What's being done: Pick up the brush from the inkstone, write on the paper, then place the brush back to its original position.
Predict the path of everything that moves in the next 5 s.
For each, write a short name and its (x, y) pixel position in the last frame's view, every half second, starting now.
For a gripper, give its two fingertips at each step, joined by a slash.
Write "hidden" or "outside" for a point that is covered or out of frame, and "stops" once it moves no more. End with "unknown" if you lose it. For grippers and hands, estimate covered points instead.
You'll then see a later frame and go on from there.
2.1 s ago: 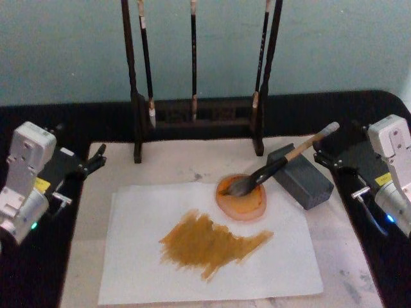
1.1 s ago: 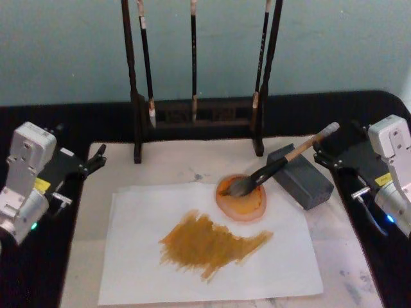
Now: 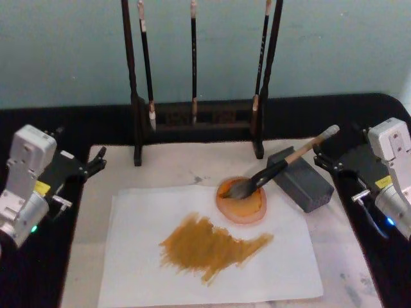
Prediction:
robot's right gripper: (315, 143)/(352, 122) (315, 143)/(352, 122) (311, 142)/(350, 121) (319, 138)/(356, 132) (329, 135)/(357, 145) (319, 129)/(343, 144) (309, 124)/(329, 141) (308, 121)/(326, 140) (305, 123)/(322, 142) (305, 123)/(323, 142) (308, 126)/(319, 138)

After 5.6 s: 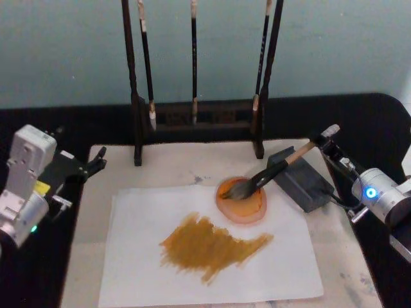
large calligraphy brush with wooden handle: (275, 165) (277, 161) (277, 152) (274, 136) (273, 137) (270, 148) (261, 153) (239, 142) (212, 137) (190, 137) (179, 138)
robot's right gripper: (313, 131)/(316, 135) (314, 130)/(317, 133) (312, 110)/(315, 113) (301, 87)/(305, 89) (287, 84)/(293, 83) (274, 100)/(281, 95) (259, 104)/(265, 98) (235, 93)/(241, 87) (203, 87)/(208, 81) (178, 89)/(183, 83) (166, 95)/(172, 89)

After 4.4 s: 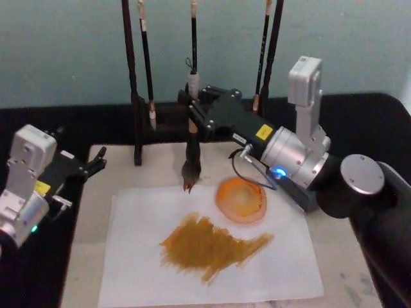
large calligraphy brush with wooden handle: (192, 137) (181, 138) (175, 143) (174, 149) (176, 153) (179, 157) (189, 153) (198, 150) (210, 136) (245, 121) (276, 123)
robot's right gripper: (181, 88)/(187, 82) (169, 93)/(174, 88) (161, 100)/(167, 94) (160, 108)/(165, 102) (161, 112)/(166, 106) (169, 114)/(174, 108) (180, 113)/(185, 107) (189, 111)/(195, 105) (196, 95)/(202, 89) (245, 66)/(252, 61) (297, 62)/(303, 62)

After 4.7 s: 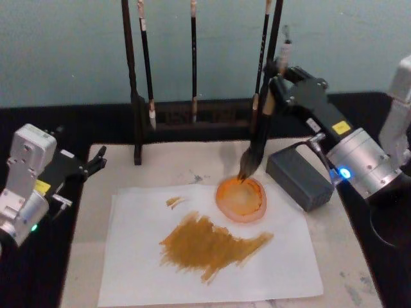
large calligraphy brush with wooden handle: (265, 117) (283, 127) (283, 133) (280, 138) (276, 144) (275, 149) (275, 152) (275, 155) stops
robot's right gripper: (271, 60)/(278, 57) (303, 71)/(309, 72) (309, 84)/(313, 87) (308, 92)/(312, 95) (306, 100)/(309, 104) (306, 104)/(309, 108) (308, 107)/(311, 110) (309, 112)/(312, 116) (309, 114)/(312, 118) (306, 110)/(313, 119) (303, 105)/(317, 124)

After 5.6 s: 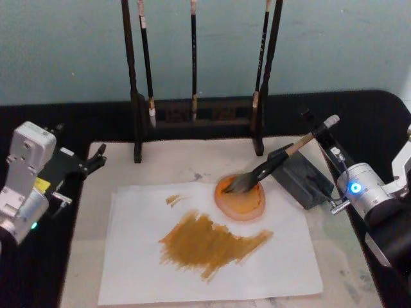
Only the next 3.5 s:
robot's right gripper: (303, 107)/(318, 128) (310, 113)/(325, 134) (317, 119)/(331, 141) (325, 130)/(340, 152) (308, 129)/(337, 138) (278, 148)/(317, 134) (275, 155)/(313, 136) (275, 155)/(313, 136)

